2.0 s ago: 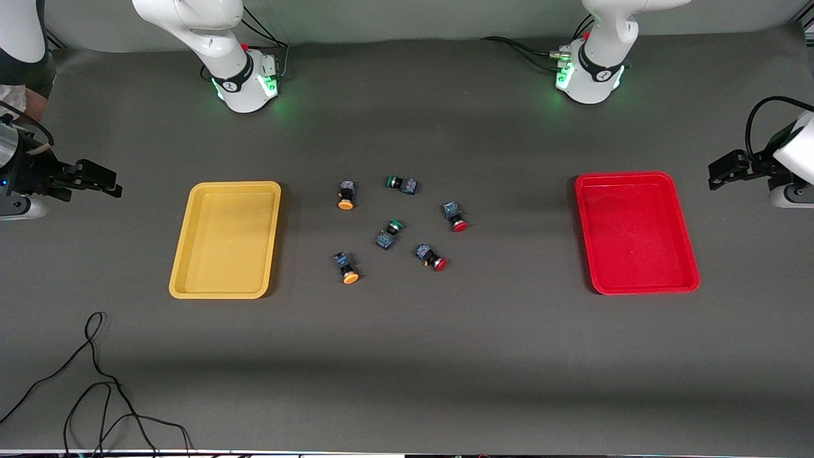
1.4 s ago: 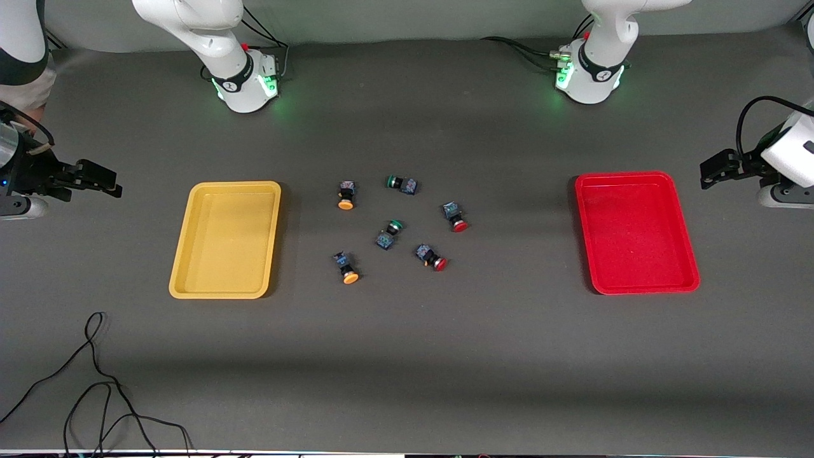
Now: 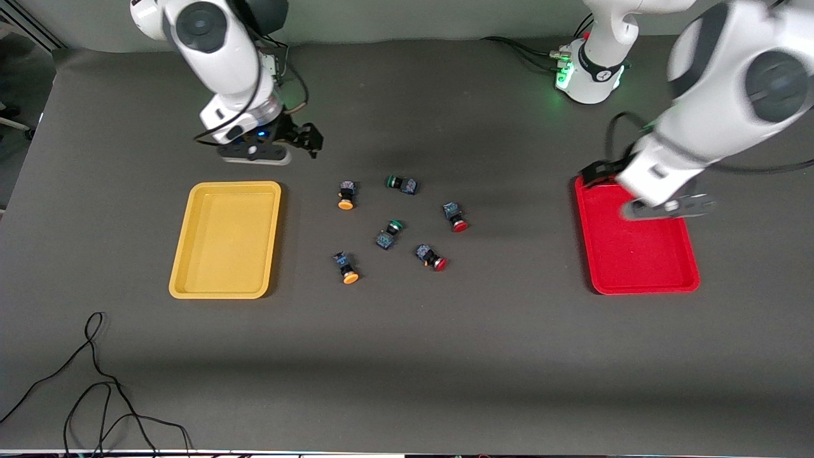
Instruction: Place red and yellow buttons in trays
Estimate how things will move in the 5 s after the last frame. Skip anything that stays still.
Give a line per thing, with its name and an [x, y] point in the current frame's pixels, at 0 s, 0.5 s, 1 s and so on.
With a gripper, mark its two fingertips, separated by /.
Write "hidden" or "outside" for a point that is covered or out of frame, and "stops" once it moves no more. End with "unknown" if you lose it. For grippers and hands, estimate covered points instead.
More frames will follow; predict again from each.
yellow push button: [346, 196] [346, 196] [346, 196] [346, 196] [346, 196] [346, 195] [316, 202] [247, 218] [210, 233] [207, 244] [209, 249]
red push button: [454, 216] hidden hidden hidden hidden [533, 211] [608, 198] [613, 204] hidden hidden [614, 209]
robot's left gripper: [587, 186]/[634, 182] [488, 221]/[525, 214] [446, 222]/[477, 212] [441, 223]/[468, 214] [451, 225]/[462, 221] [535, 213]/[548, 209] [614, 207]/[627, 205] [610, 214]/[623, 212] [603, 216]/[641, 210] [511, 245]/[550, 234] [448, 274]/[473, 251]
robot's right gripper: [274, 153]/[313, 155] [294, 151]/[331, 151] [307, 172]/[342, 172] [322, 191]/[354, 191] [330, 197]/[359, 197] [340, 199]/[353, 199] [331, 192]/[342, 192] [263, 214]/[276, 213] [192, 241]/[204, 239] [204, 250]/[215, 247] [199, 254]/[223, 248]

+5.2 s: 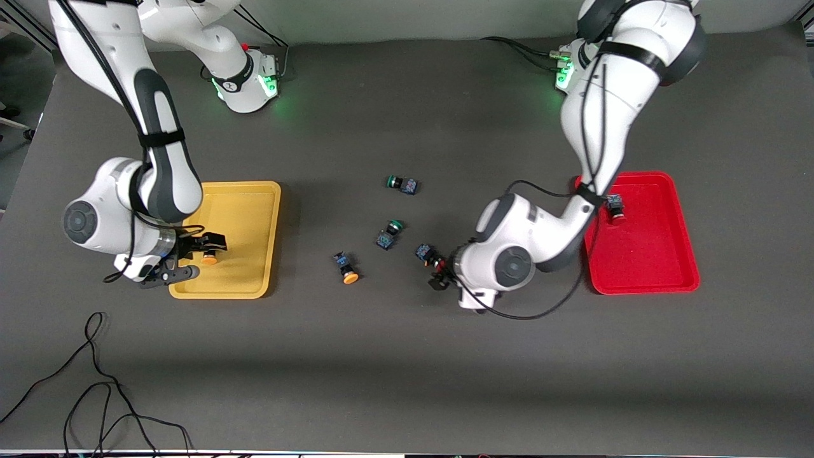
yellow push button: [346, 268] [346, 268] [346, 268] [346, 268] hidden hidden [299, 248] [244, 244] [221, 242] [242, 241] [244, 240]
red push button: [431, 257] [431, 257] [459, 252] [508, 243] [604, 225] [660, 227] [659, 236] stops
robot's left gripper: [435, 276]/[459, 252] [416, 270]/[438, 248] [428, 268]/[438, 258] [506, 249]/[519, 242] [601, 231]/[616, 228] [654, 233]/[669, 233] [654, 232]/[684, 230] [658, 200]/[704, 195] [662, 186]/[711, 181] [664, 182]/[716, 179] [673, 182]/[726, 179]
robot's right gripper: [192, 255]/[223, 248] [205, 250]/[241, 243] [293, 252]/[329, 246] [324, 277]/[357, 267] [337, 276]/[357, 270] [341, 269]/[354, 266] [301, 249]/[315, 248] [220, 243]/[234, 243] [223, 243]/[235, 242] [238, 244]/[251, 243] [226, 251]/[258, 249]

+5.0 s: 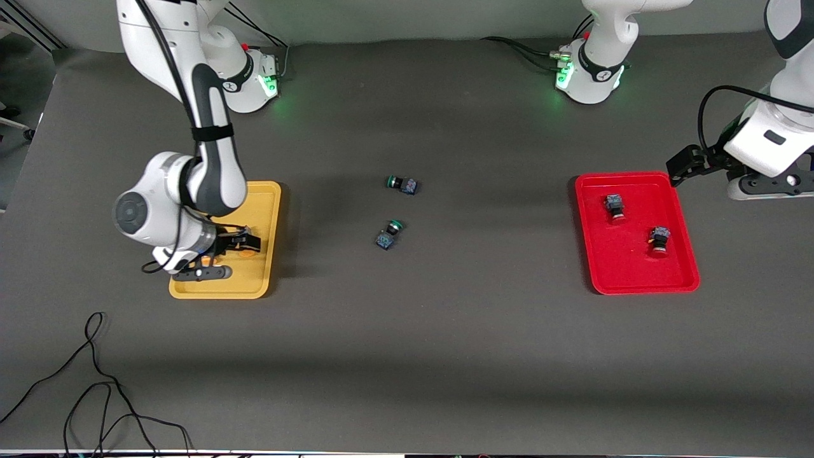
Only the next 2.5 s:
robot's right gripper: [225, 251]/[257, 249] [192, 247]/[229, 245] [164, 235]/[205, 234] [114, 221]/[156, 219] [80, 205]/[124, 204] [79, 202]/[123, 202]

